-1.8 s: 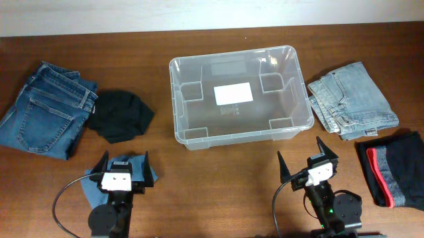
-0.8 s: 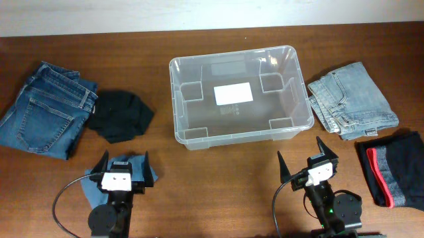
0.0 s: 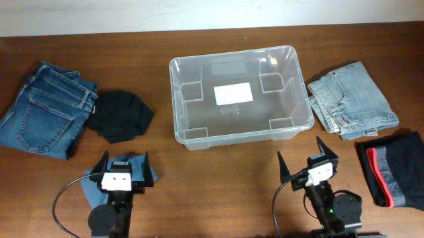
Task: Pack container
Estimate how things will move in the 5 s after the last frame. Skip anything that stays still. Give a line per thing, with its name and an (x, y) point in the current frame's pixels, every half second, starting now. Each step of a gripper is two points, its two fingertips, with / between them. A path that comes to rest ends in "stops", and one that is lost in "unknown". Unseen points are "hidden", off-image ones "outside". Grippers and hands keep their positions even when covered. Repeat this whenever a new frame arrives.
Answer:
robot's right gripper: (280, 152)/(313, 140) (280, 152)/(313, 140) (280, 152)/(313, 140) (280, 151)/(314, 139) (317, 137)/(363, 130) (361, 78)/(420, 81) (411, 26)/outside outside (416, 67)/outside (389, 92)/(411, 112) (375, 109)/(396, 127)

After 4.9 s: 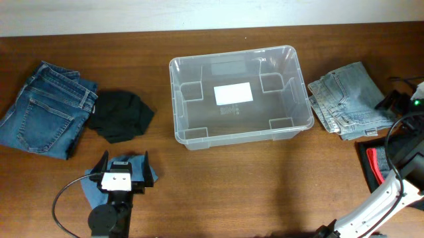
light blue folded jeans: (352, 102) (352, 102) (350, 102) (350, 102) (348, 102) (345, 101) (343, 102) (346, 98) (345, 72) (312, 55) (262, 63)
robot's right gripper: (376, 108)/(397, 126) (372, 108)/(390, 122) (377, 113)/(381, 116) (368, 109)/(389, 126) (365, 112)/(378, 123) (367, 116)/(368, 117) (365, 115)/(366, 116) (372, 100)/(373, 101) (386, 75)/(388, 76) (335, 48)/(337, 48) (283, 70)/(285, 68)

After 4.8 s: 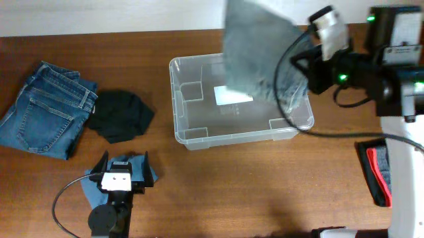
light blue folded jeans: (266, 54) (256, 77) (263, 90) (246, 76) (233, 69) (236, 88) (239, 95) (242, 100) (248, 100) stops
robot's right gripper: (291, 61)/(292, 59) (287, 69)/(288, 68) (292, 77)/(293, 75) (277, 71)/(278, 69) (261, 57)/(262, 55) (252, 84)/(253, 84) (254, 85)/(255, 84) (257, 88)/(258, 87) (266, 86)/(268, 85) (259, 93)/(282, 77) (256, 91)/(279, 79)

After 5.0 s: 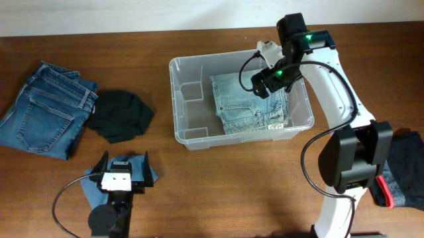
black garment with red and grey waistband: (394, 170) (394, 170) (394, 170) (394, 170) (394, 170) (394, 170) (394, 169) (395, 169) (388, 139) (371, 95) (304, 67)
robot's right gripper: (256, 91)/(279, 79) (262, 95)/(262, 95) (270, 80)/(270, 80) (372, 97)/(379, 100) (355, 144)/(385, 161) (352, 146)/(381, 163) (360, 148)/(380, 165) (371, 157)/(372, 158) (364, 149)/(364, 149) (372, 86)/(373, 86) (302, 38)/(303, 38)

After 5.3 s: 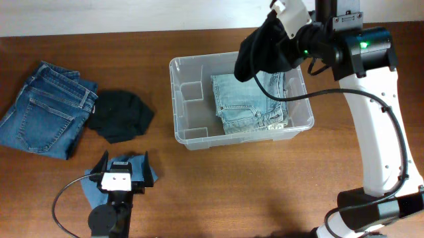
black garment with red and grey waistband: (264, 50) (256, 61) (252, 75) (251, 93) (252, 104) (252, 107) (251, 108) (251, 112) (253, 113) stops
robot's right gripper: (279, 36)/(280, 36) (263, 47)/(263, 47) (258, 63)/(258, 63) (265, 83)/(265, 83) (262, 106)/(269, 94) (257, 114)/(267, 97) (254, 105)/(260, 101) (257, 131)/(263, 128) (260, 107)/(267, 104) (262, 98)/(270, 95) (258, 108)/(273, 104)

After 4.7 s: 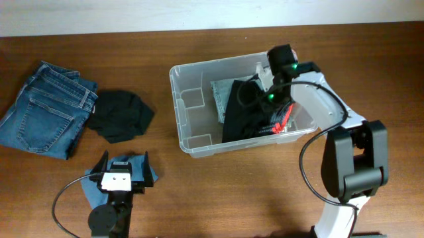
robot's left gripper: (108, 151)/(145, 153) (108, 151)/(145, 152) (108, 151)/(145, 152) (108, 151)/(145, 152) (108, 151)/(145, 152) (108, 151)/(145, 152) (108, 151)/(145, 152) (108, 151)/(145, 152) (99, 156)/(137, 152) (112, 143)/(147, 139) (105, 176)/(135, 157)
robot's right gripper: (259, 109)/(271, 105) (260, 95)/(277, 90) (283, 88)/(313, 87) (336, 113)/(336, 113) (316, 129)/(317, 129) (312, 133)/(313, 133) (313, 113)/(344, 119) stops

